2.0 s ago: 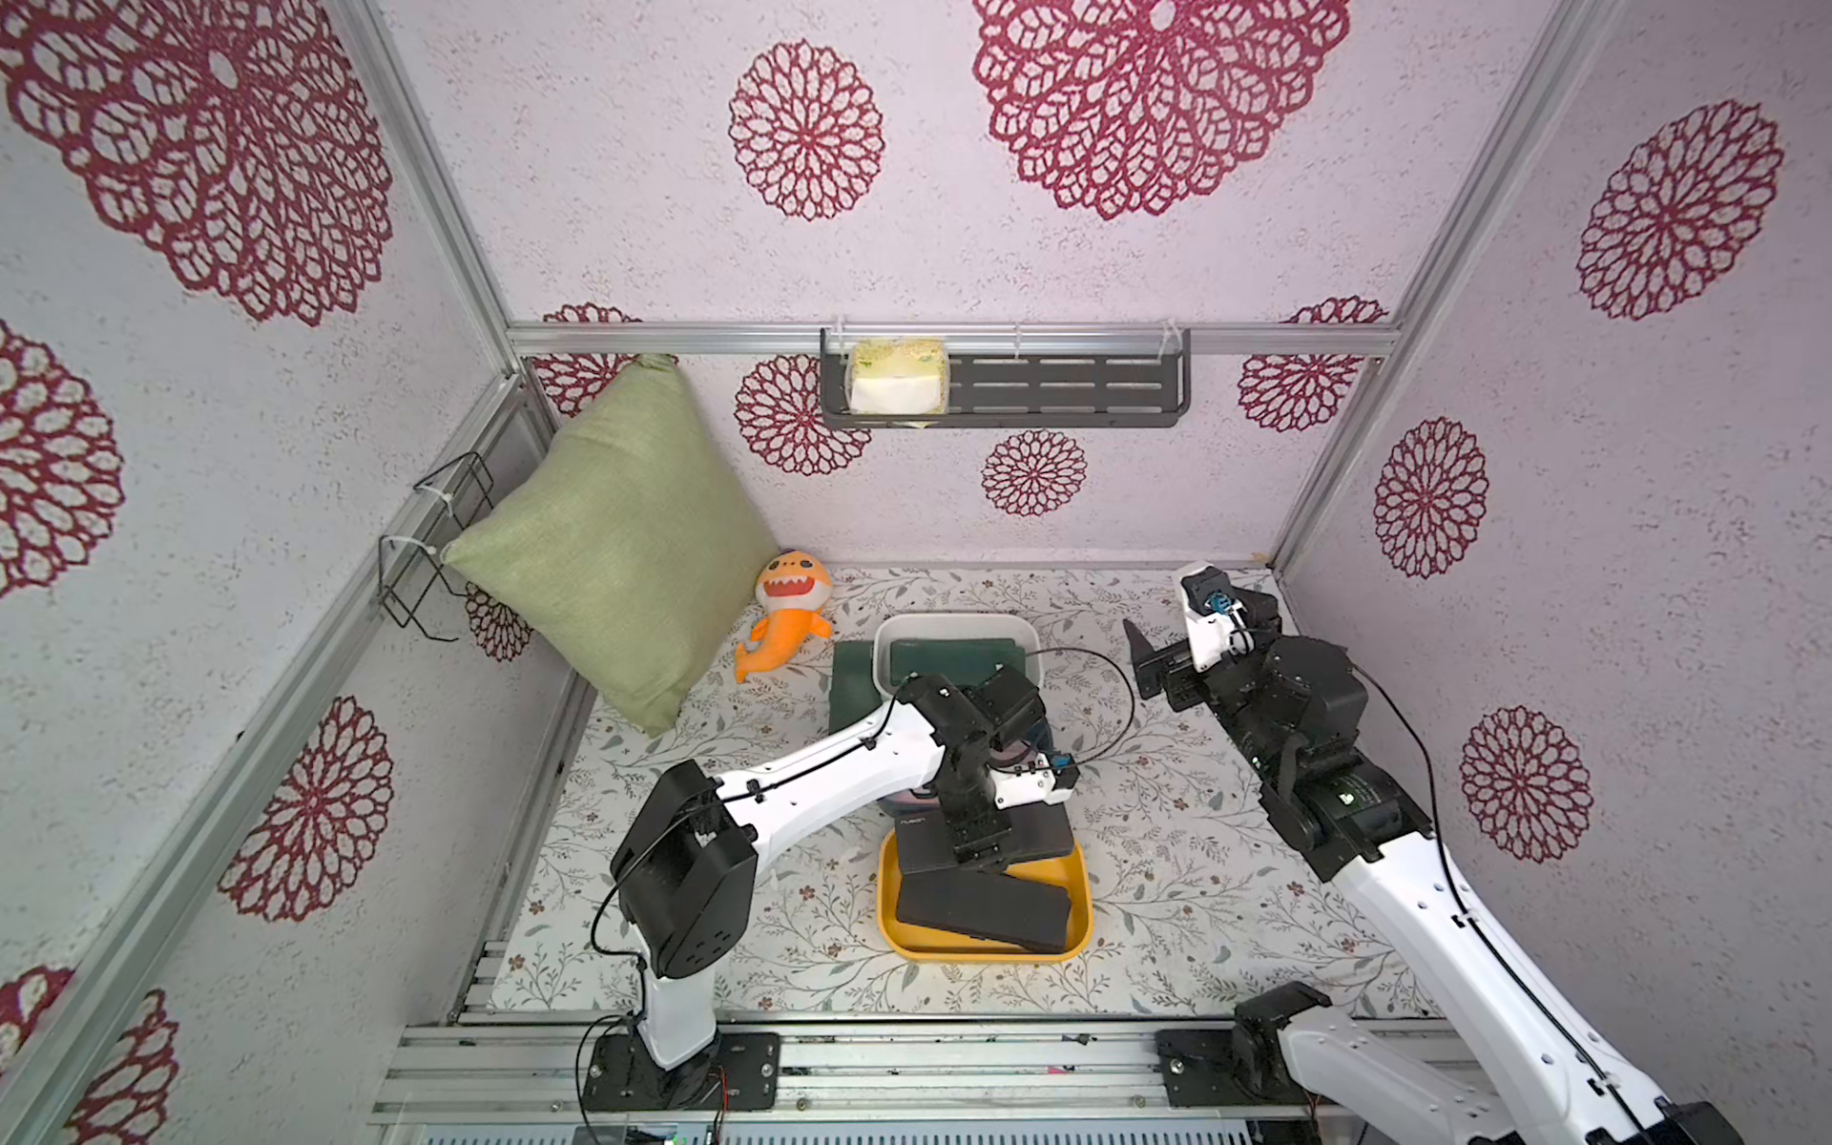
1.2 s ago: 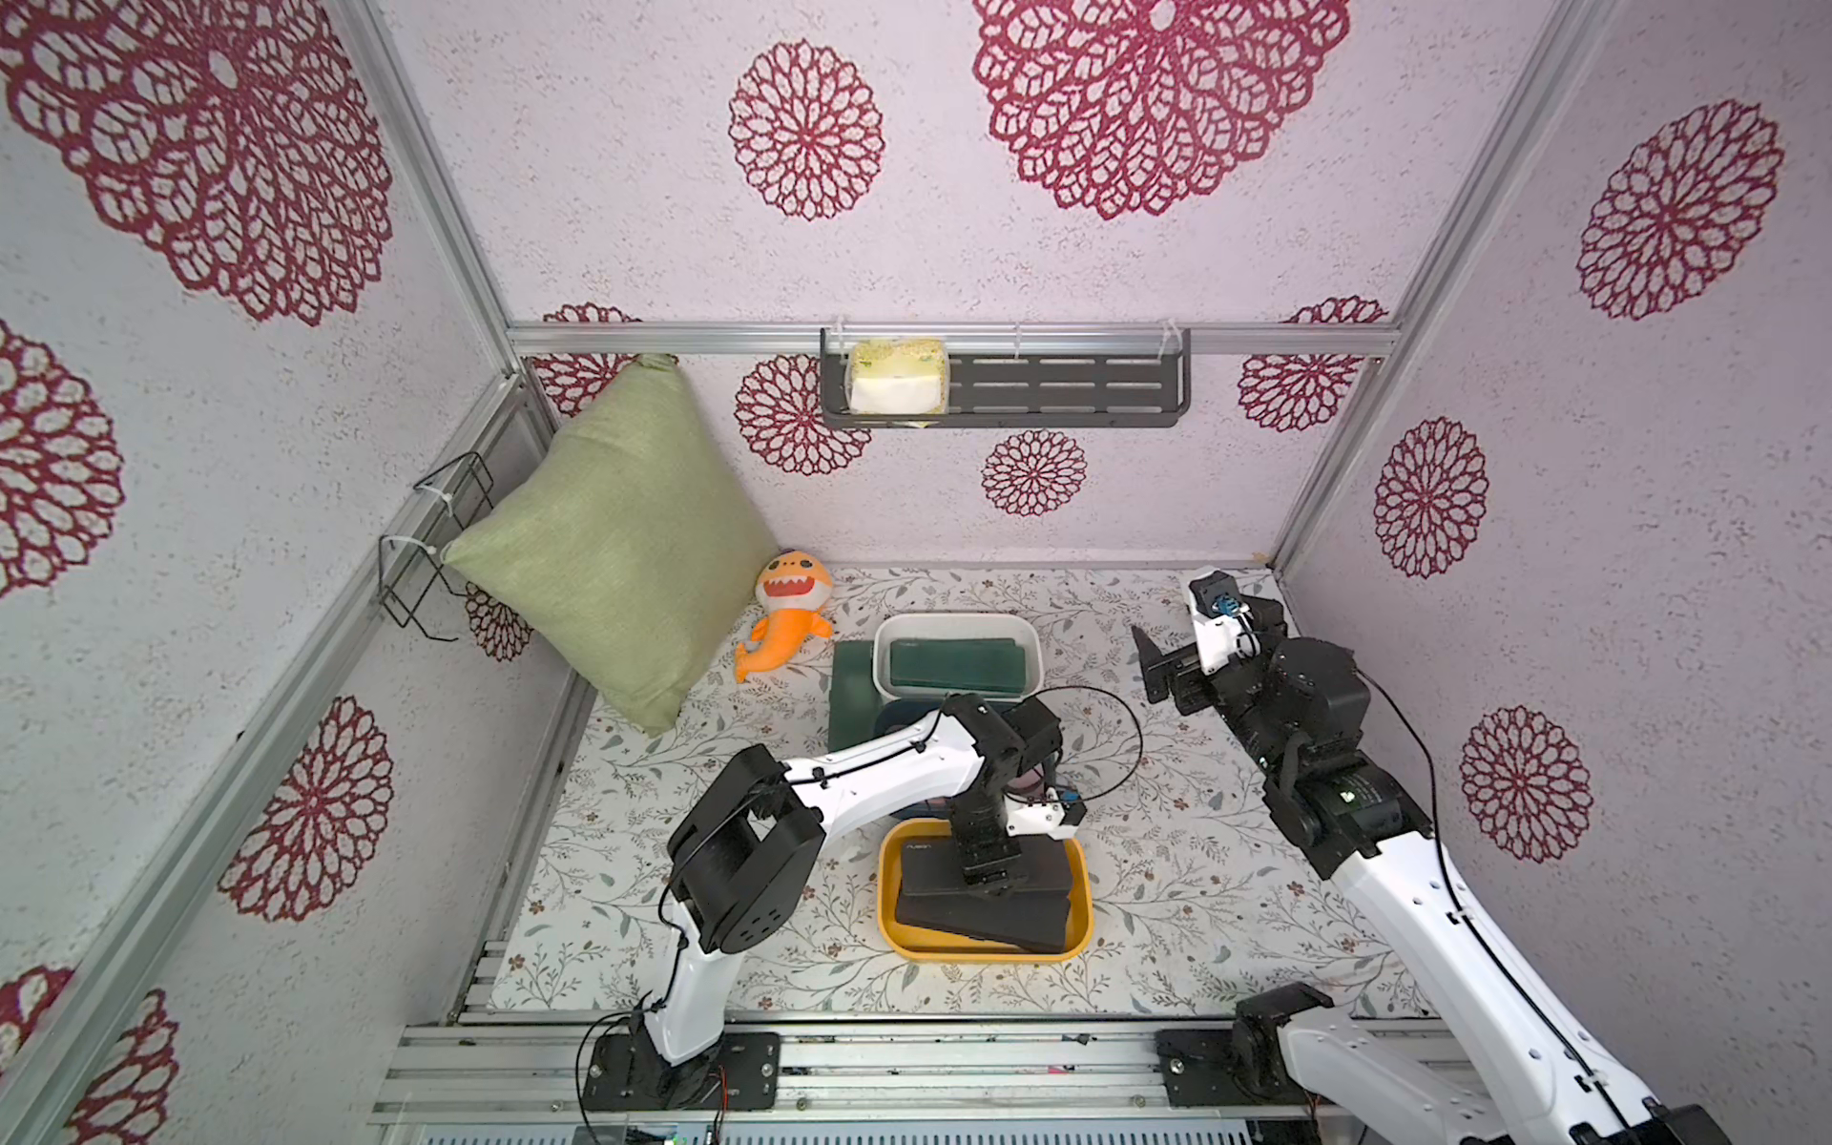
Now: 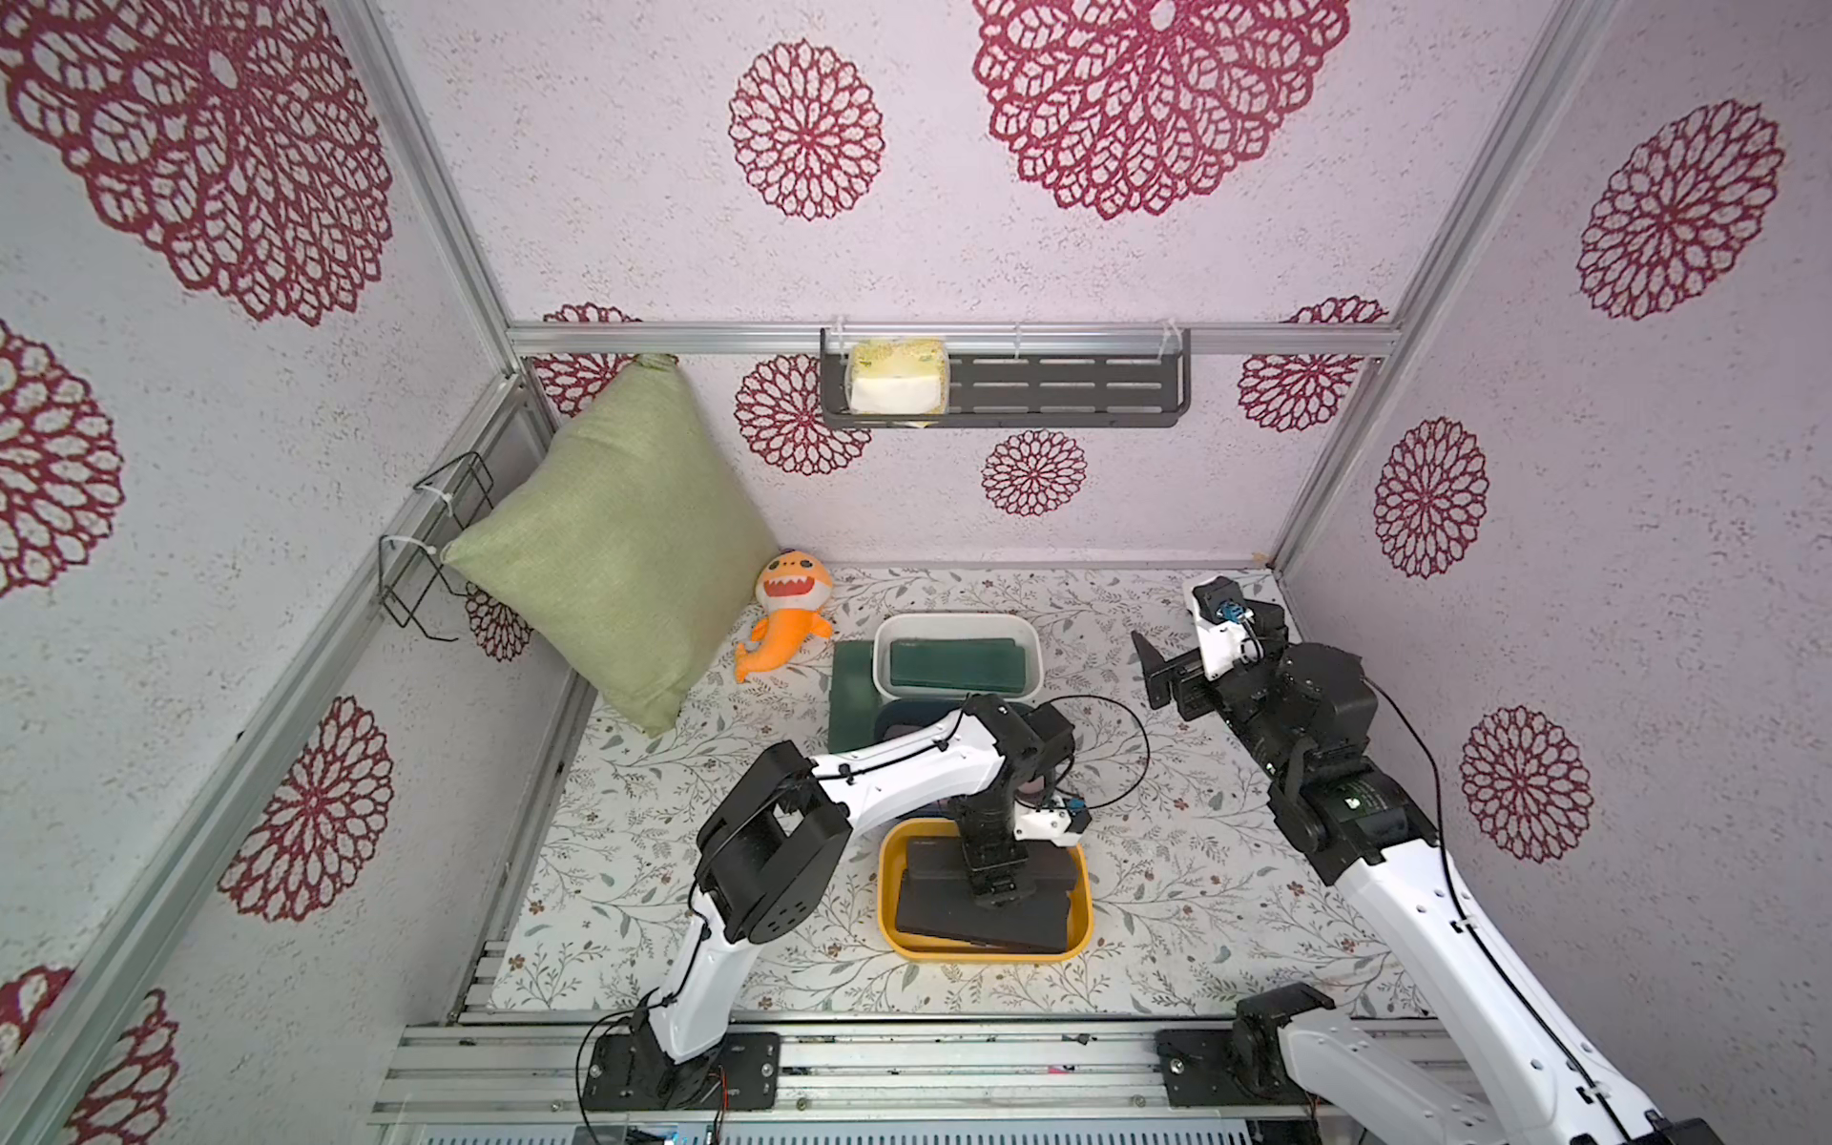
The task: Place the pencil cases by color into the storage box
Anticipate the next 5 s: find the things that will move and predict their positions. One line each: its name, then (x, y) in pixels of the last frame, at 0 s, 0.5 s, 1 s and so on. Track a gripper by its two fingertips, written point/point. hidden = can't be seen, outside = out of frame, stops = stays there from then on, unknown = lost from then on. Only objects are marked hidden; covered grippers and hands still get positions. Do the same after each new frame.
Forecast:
left gripper: (996, 896)/(993, 842) (987, 889)/(986, 837) (981, 884)/(981, 832) (981, 875)/(977, 826) (936, 802)/(956, 765) (842, 724)/(865, 696) (830, 704)/(856, 687) stops
right gripper: (1131, 633)/(1154, 707) (1131, 633)/(1154, 707) (1129, 633)/(1154, 707) (1128, 633)/(1154, 707) (1128, 633)/(1154, 707) (1122, 635)/(1148, 707) (1116, 624)/(1139, 696) (1105, 613)/(1128, 681) (1098, 612)/(1122, 679) stops

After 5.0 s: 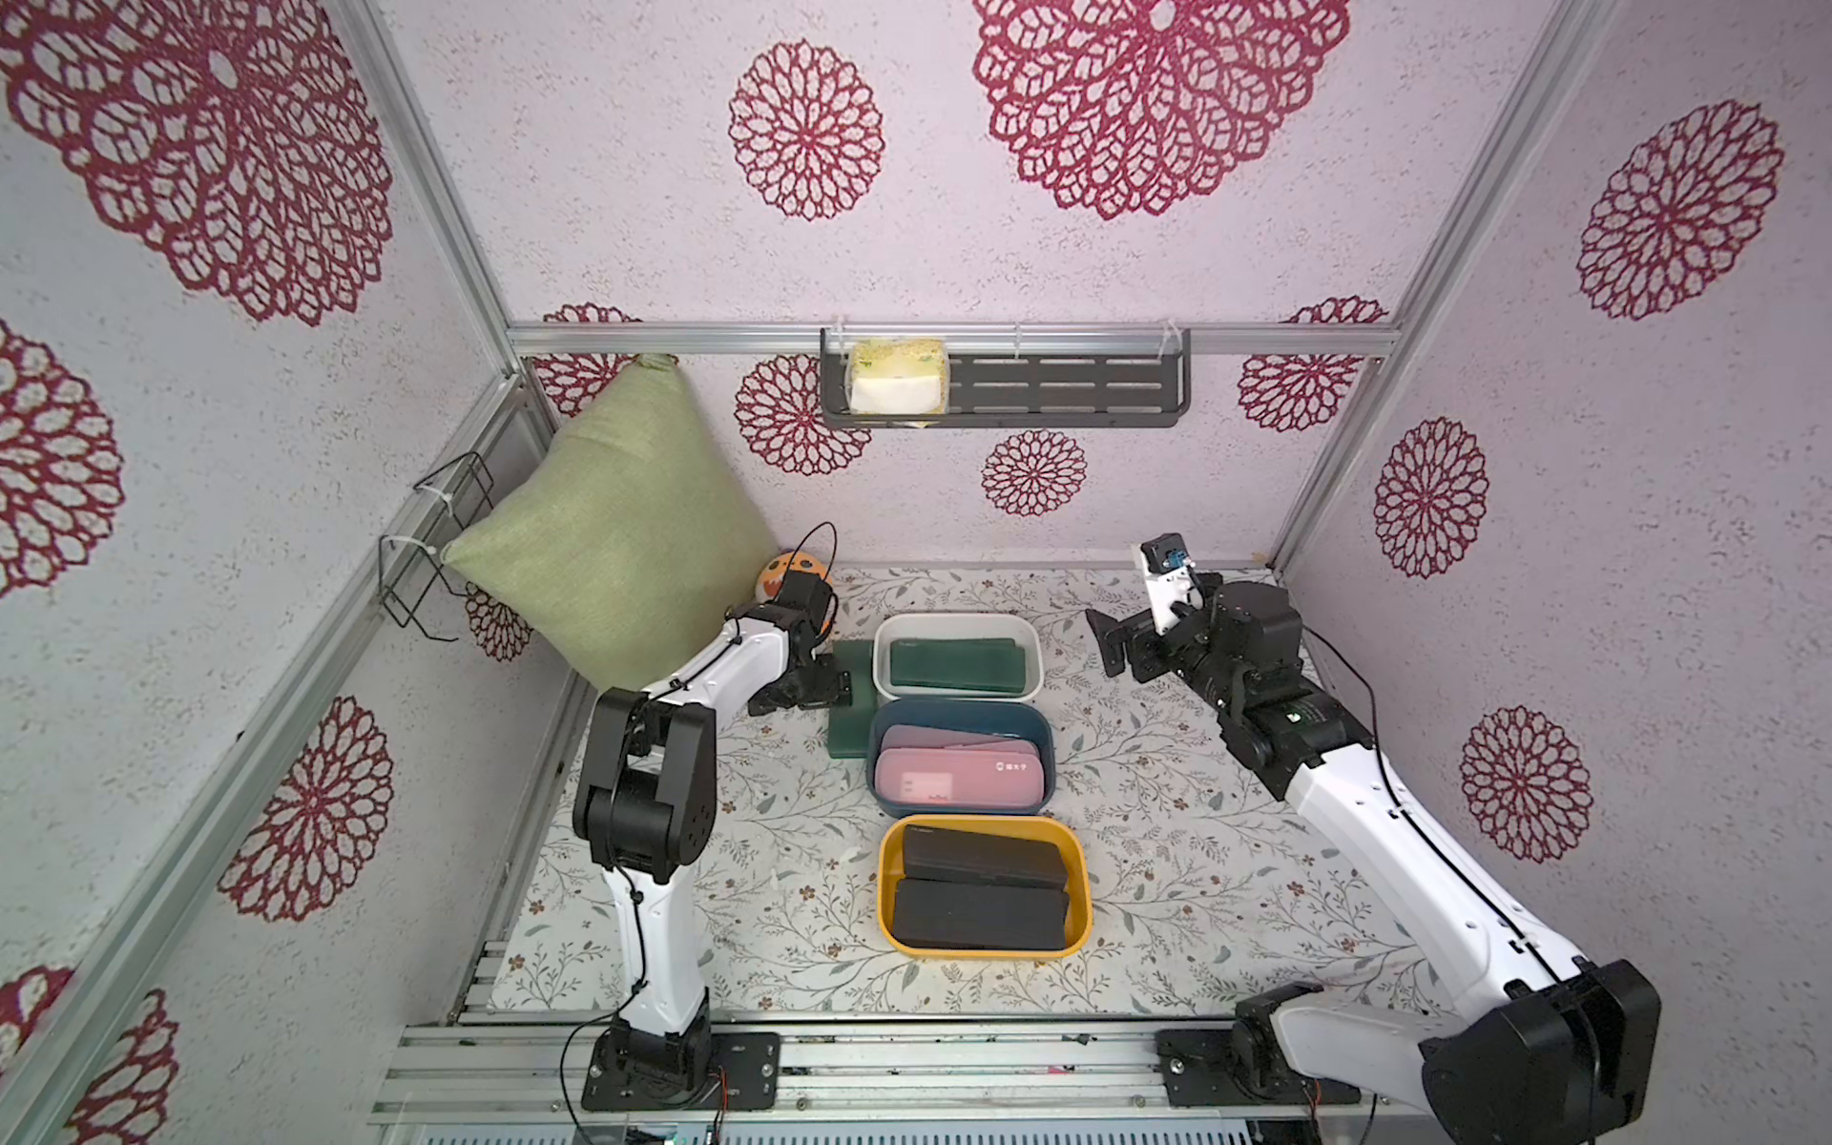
right gripper: (1085, 610)/(1111, 676) (1083, 611)/(1108, 677) (1081, 612)/(1106, 678) (1078, 613)/(1105, 678) (1077, 613)/(1105, 678) (1070, 616)/(1099, 681) (1062, 621)/(1091, 684) (1059, 621)/(1087, 684) (1050, 612)/(1078, 675) (1036, 610)/(1065, 670) (1029, 612)/(1059, 670)

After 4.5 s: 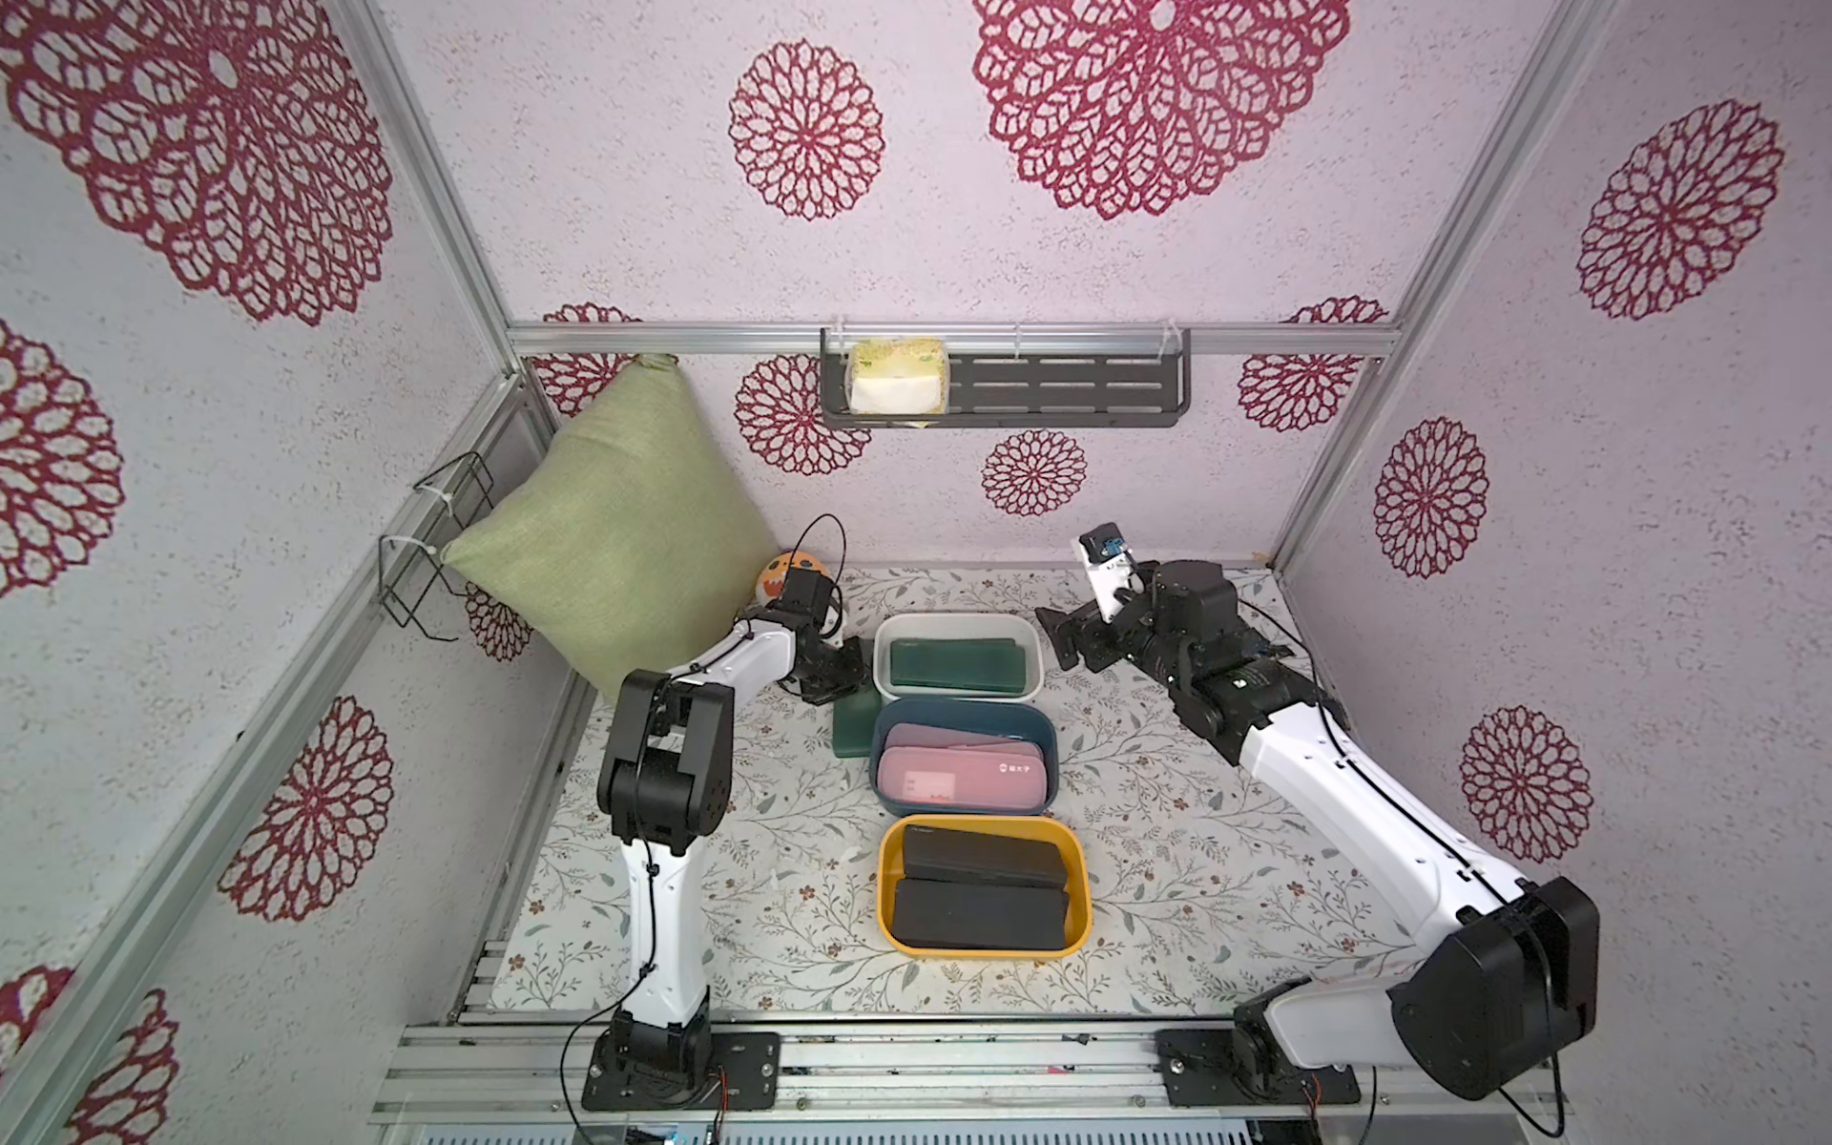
green pencil case: (859, 698) (852, 699) (845, 700) (837, 701) stops
left gripper: (830, 704)/(865, 681) (835, 707)/(870, 685) (840, 710)/(874, 689) (843, 709)/(878, 689) (834, 680)/(871, 664) (821, 667)/(861, 656) (796, 675)/(848, 674) (778, 686)/(845, 693) (776, 695)/(847, 704) (778, 698)/(845, 707) (795, 698)/(850, 707)

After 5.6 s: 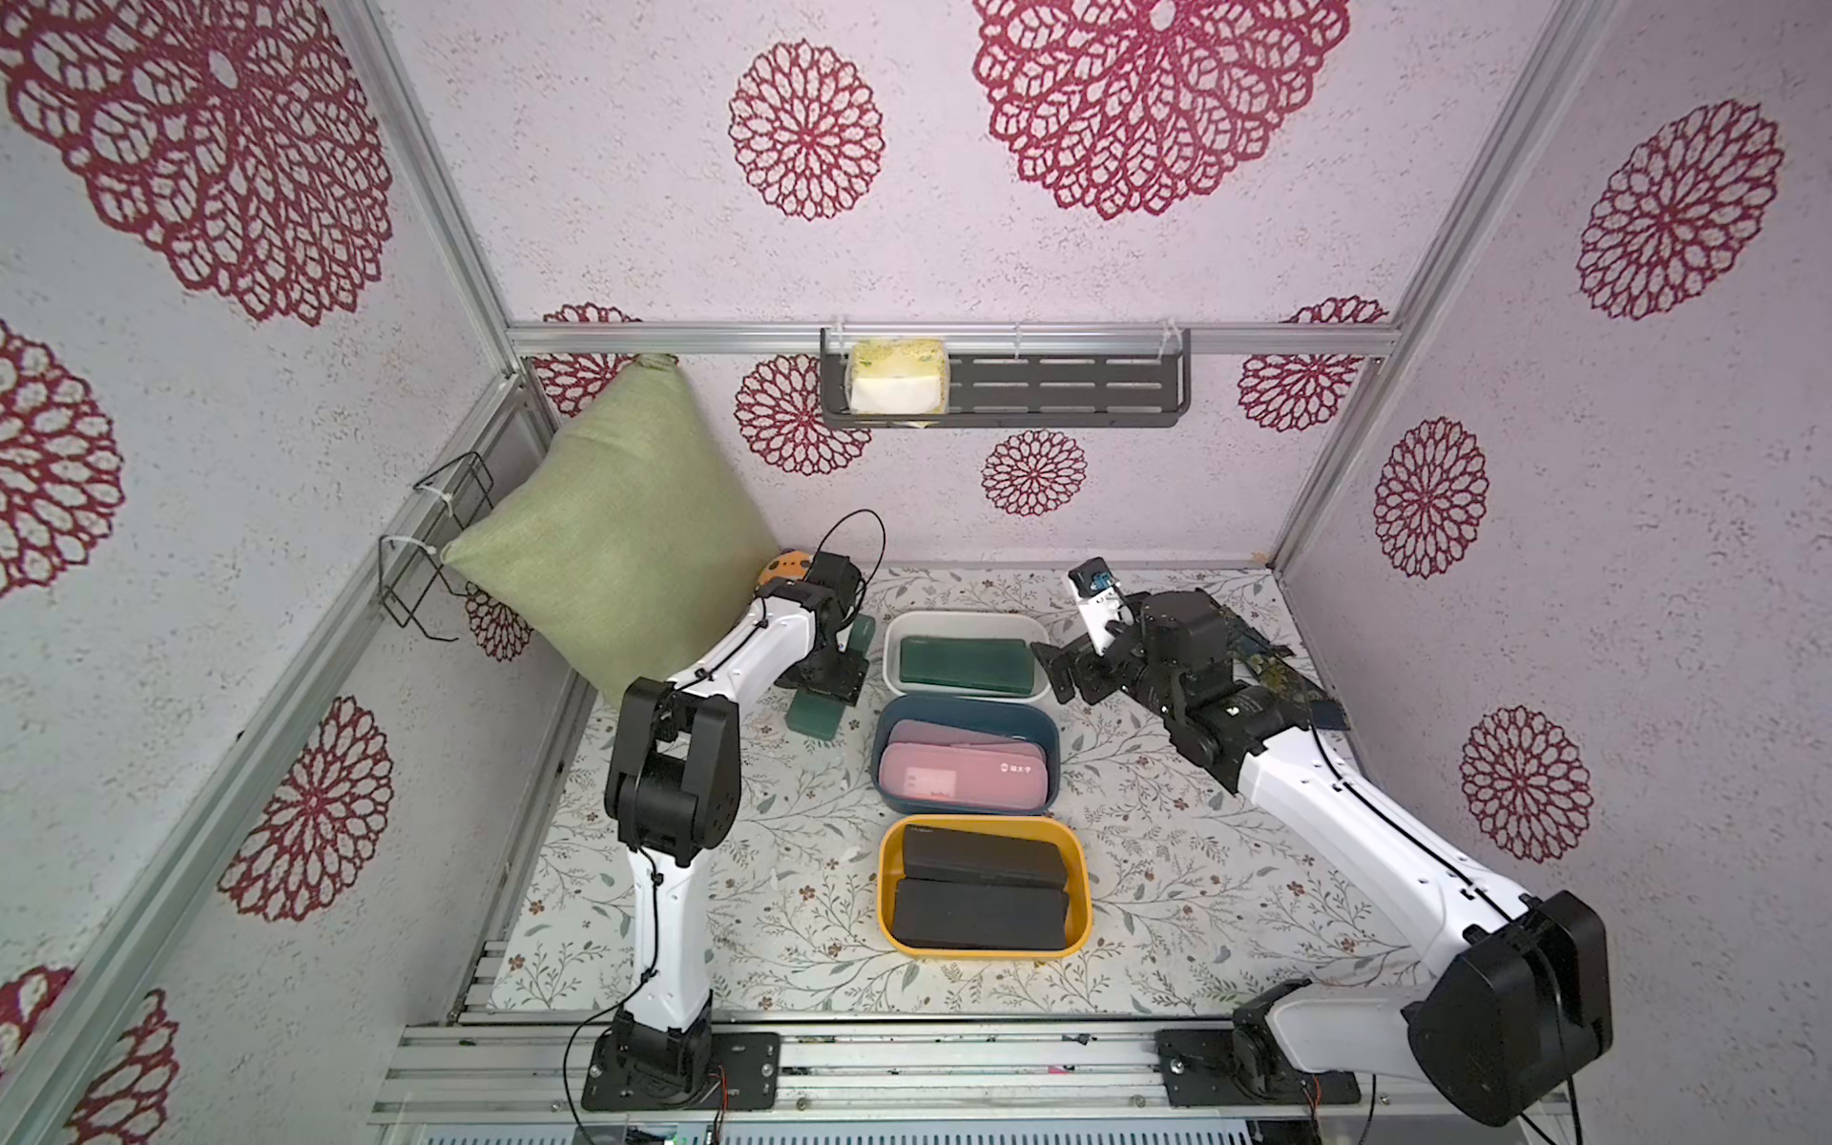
green pencil case: (830, 676) (867, 613) (918, 605) (950, 627) (964, 647) (967, 661) stops
left gripper: (801, 681)/(856, 696) (827, 615)/(865, 644) (875, 608)/(899, 644) (902, 618)/(913, 664) (923, 632)/(929, 677) (929, 644)/(933, 690) stops

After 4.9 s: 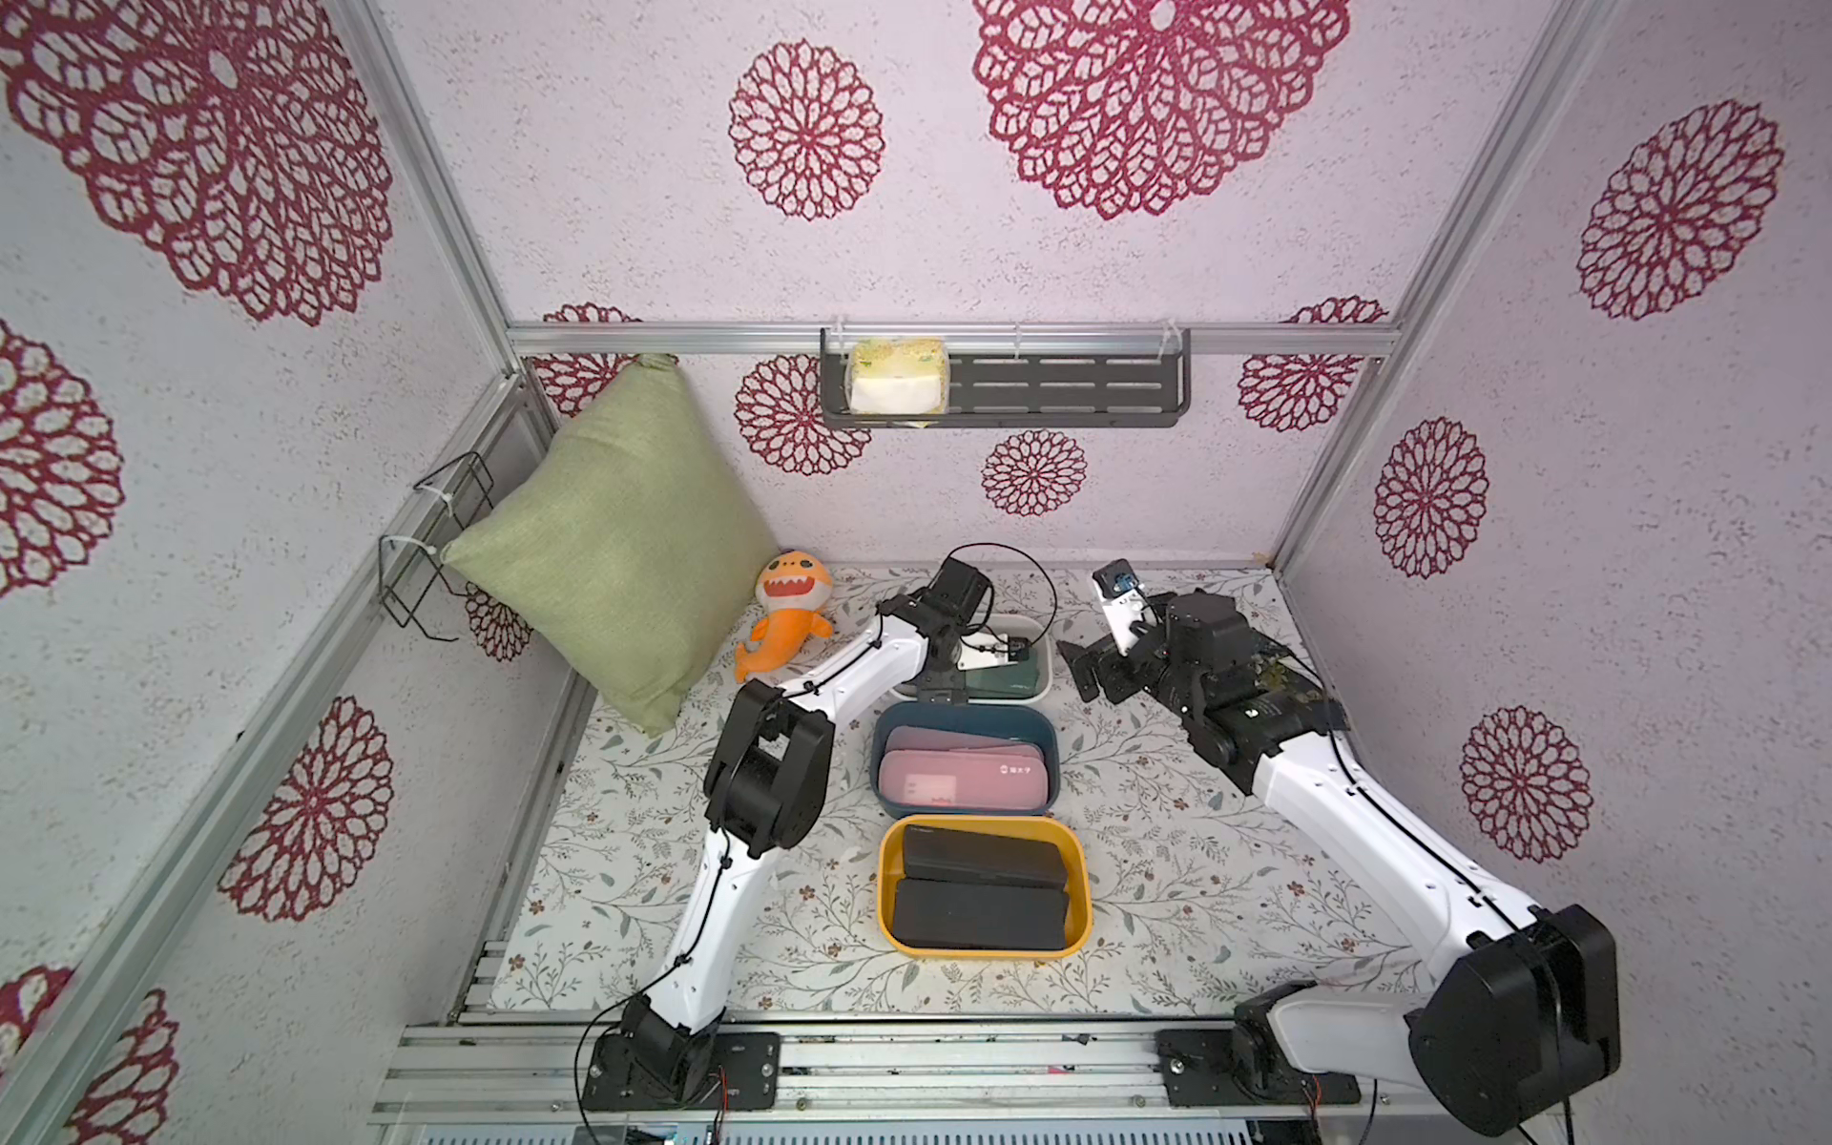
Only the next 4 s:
left gripper: (939, 653)/(942, 701) (939, 653)/(942, 701) (939, 656)/(942, 704) (945, 649)/(948, 700) (869, 677)/(895, 711) (738, 727)/(802, 733) (607, 777)/(709, 754) (657, 744)/(708, 720) (682, 731)/(717, 705)
right gripper: (1059, 641)/(1088, 701) (1059, 641)/(1088, 701) (1059, 641)/(1088, 701) (1061, 641)/(1090, 701) (1088, 661)/(1108, 721) (1132, 694)/(1138, 754) (1176, 726)/(1168, 786) (1169, 714)/(1162, 772) (1165, 710)/(1159, 769)

